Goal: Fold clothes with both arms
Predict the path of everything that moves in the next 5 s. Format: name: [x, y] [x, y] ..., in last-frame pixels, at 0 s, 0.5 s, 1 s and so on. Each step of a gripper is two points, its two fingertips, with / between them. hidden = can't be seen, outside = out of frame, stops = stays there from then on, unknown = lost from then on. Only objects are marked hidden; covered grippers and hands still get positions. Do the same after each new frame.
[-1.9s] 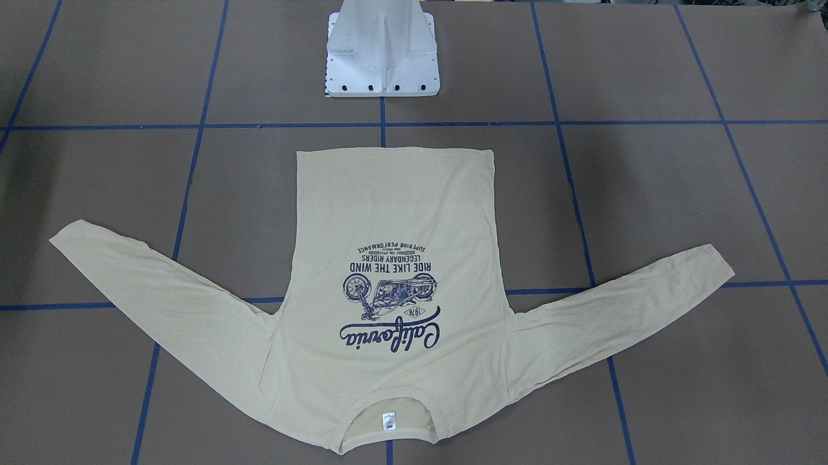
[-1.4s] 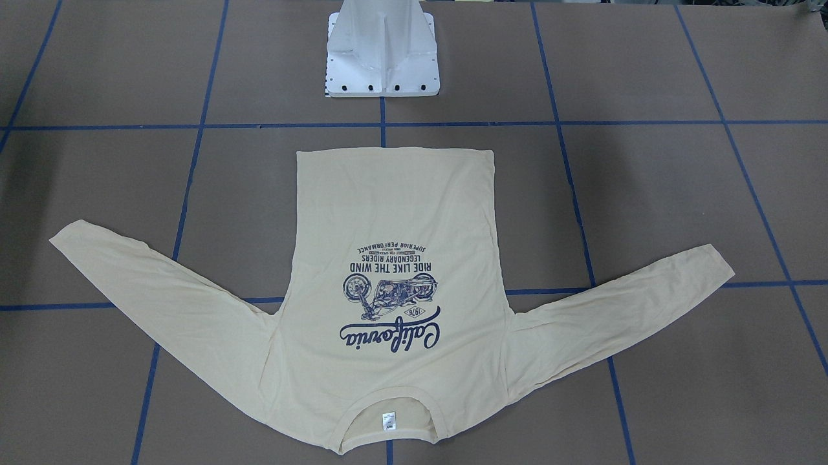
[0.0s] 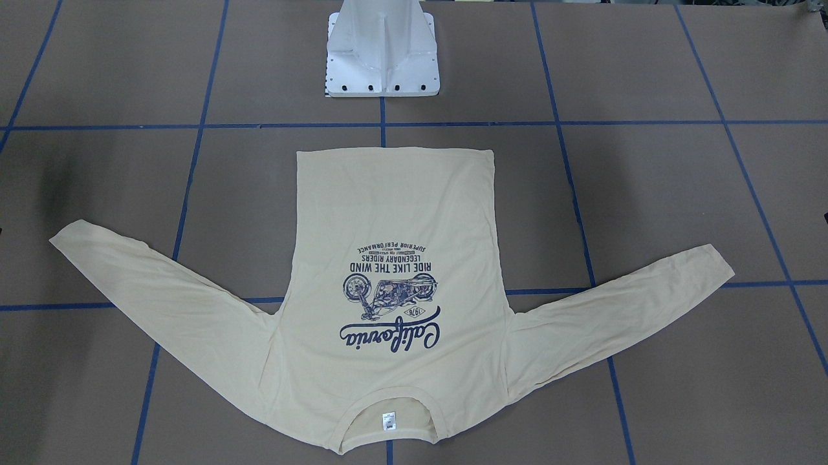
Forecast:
cream long-sleeve printed shirt: [392, 306] [392, 306] [392, 306] [392, 306] [392, 306] [392, 306] [392, 306] [392, 306] [394, 306] [401, 307] [411, 309]
robot's right gripper: outside [58, 229]/[9, 235] [83, 234]/[35, 241] [91, 236]/[44, 244] [92, 230]/[47, 237] [90, 229]/[47, 236] [88, 233]/[60, 237] [80, 234]/[78, 234] [102, 230]/[101, 230] [149, 246]/[147, 246] [233, 273]/[231, 274]

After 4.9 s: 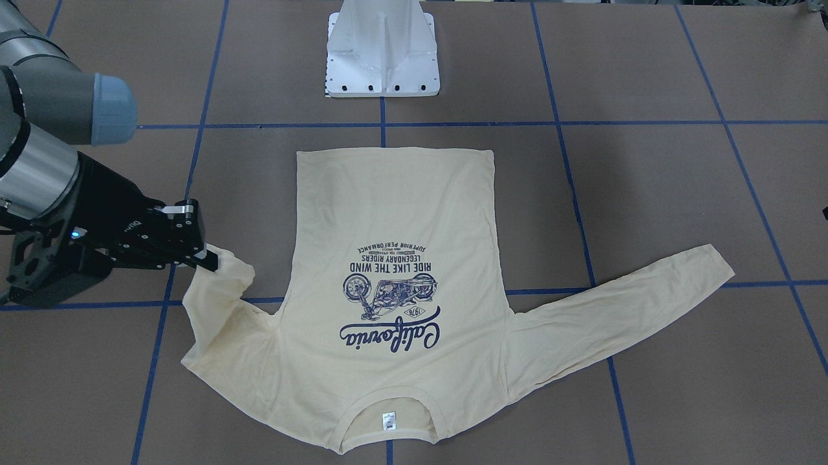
robot's left gripper: outside/[825, 218] outside/[826, 218] outside/[826, 219] outside/[826, 221] outside/[826, 222] outside/[827, 227] outside/[827, 229] outside/[827, 233] outside/[792, 250] [777, 268]/[731, 268] [768, 271]/[726, 273]
robot's right gripper: [216, 265]/[214, 266] [320, 300]/[317, 301] [376, 294]/[374, 296] [402, 311]/[400, 312] [445, 317]/[443, 318] [467, 318]/[465, 319] [482, 315]/[458, 326] [503, 302]/[451, 323] [475, 294]/[419, 310] [396, 283]/[335, 291] [307, 262]/[243, 270]

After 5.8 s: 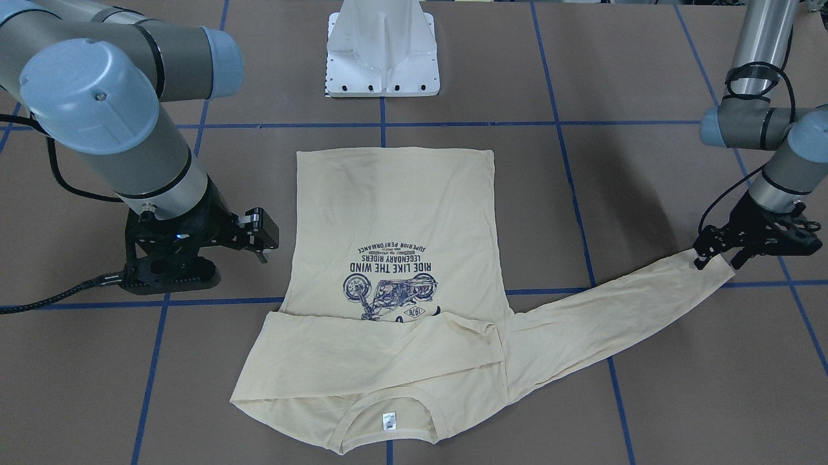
cream long-sleeve printed shirt: [422, 309] [422, 309] [422, 309] [420, 309] [417, 309] [412, 308] [404, 307] [395, 306] stops
robot's left gripper: [733, 266]/[695, 266] [725, 267]/[699, 267] [722, 266]/[703, 266] [709, 264]/[708, 264] [686, 255]/[685, 255] [639, 262]/[638, 262] [560, 254]/[558, 254] [447, 252]/[446, 252] [430, 296]/[429, 296] [384, 289]/[383, 289] [349, 268]/[348, 268]
robot's right gripper: [264, 257]/[199, 264] [264, 257]/[200, 263] [265, 257]/[201, 263] [265, 257]/[200, 263] [256, 260]/[191, 266] [185, 264]/[119, 268] [128, 244]/[62, 247] stops

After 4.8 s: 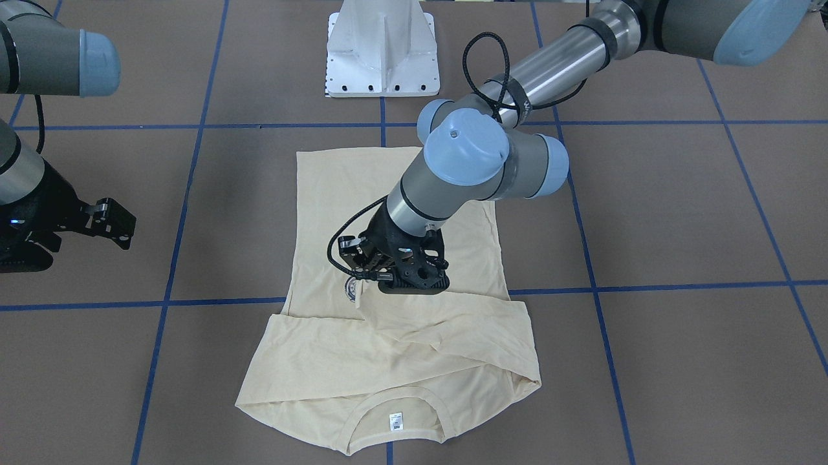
robot's left gripper: [362, 275]/[361, 275] [345, 270]/[344, 270] [346, 282]/[340, 281] [359, 280]/[312, 271] [366, 280]/[317, 271] [426, 265]/[380, 257] [482, 217]/[437, 209] [501, 200]/[457, 188] stops
robot's right gripper: [127, 244]/[62, 247] [128, 243]/[64, 246] [131, 242]/[67, 245] [131, 243]/[67, 245] [137, 238]/[75, 242] [197, 223]/[142, 227] [283, 191]/[238, 195] [322, 167]/[280, 171] [324, 163]/[284, 166] [323, 162]/[289, 164] [322, 160]/[294, 162]

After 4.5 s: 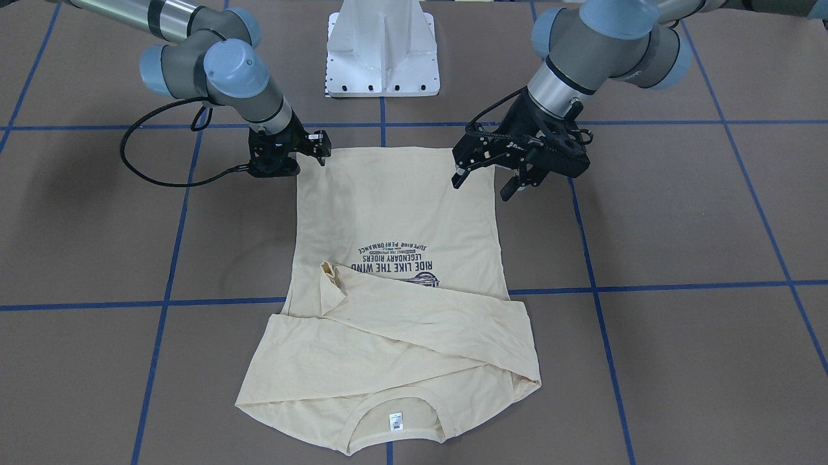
robot's left gripper: [500, 199]/[456, 186] [501, 199]/[456, 187] [501, 199]/[456, 187] [505, 200]/[461, 189] [538, 198]/[496, 192] [528, 178]/[489, 176] [512, 159]/[476, 159] [503, 155]/[470, 155] stops
robot's right gripper: [323, 162]/[288, 164] [322, 160]/[294, 162] [314, 162]/[301, 162] [311, 159]/[310, 159] stops

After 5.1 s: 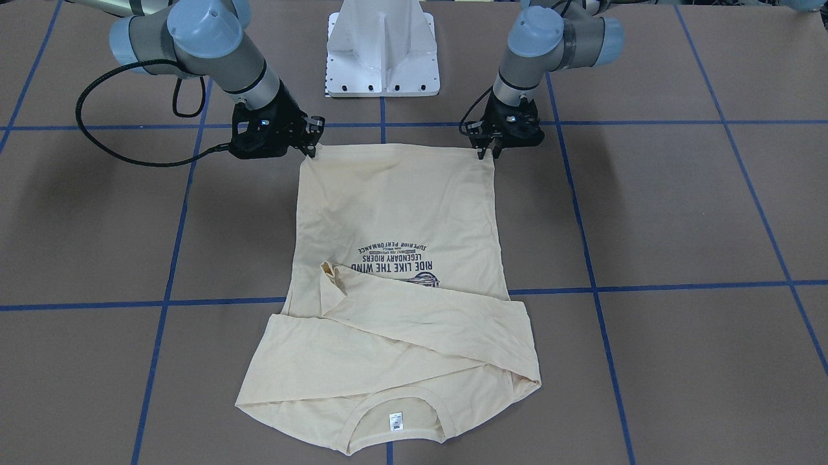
cream long-sleeve printed shirt: [393, 305] [393, 303] [392, 296] [385, 271] [378, 246] [374, 237] [375, 256] [372, 271] [370, 283] stops
robot's left gripper: [496, 156]/[477, 157] [483, 155]/[482, 155] [483, 138]/[483, 138] [486, 115]/[485, 115] [478, 89]/[477, 89] [481, 104]/[480, 104] [508, 149]/[506, 149] [513, 193]/[512, 193] [503, 229]/[501, 229] [492, 275]/[491, 275] [486, 311]/[485, 311]
robot's right gripper: [313, 154]/[312, 154] [312, 155]/[311, 155] [303, 149]/[303, 149] [282, 111]/[282, 111] [295, 78]/[294, 78] [277, 118]/[277, 118] [275, 159]/[275, 159] [246, 204]/[245, 204] [246, 244]/[245, 244] [255, 279]/[254, 279] [247, 301]/[246, 301]

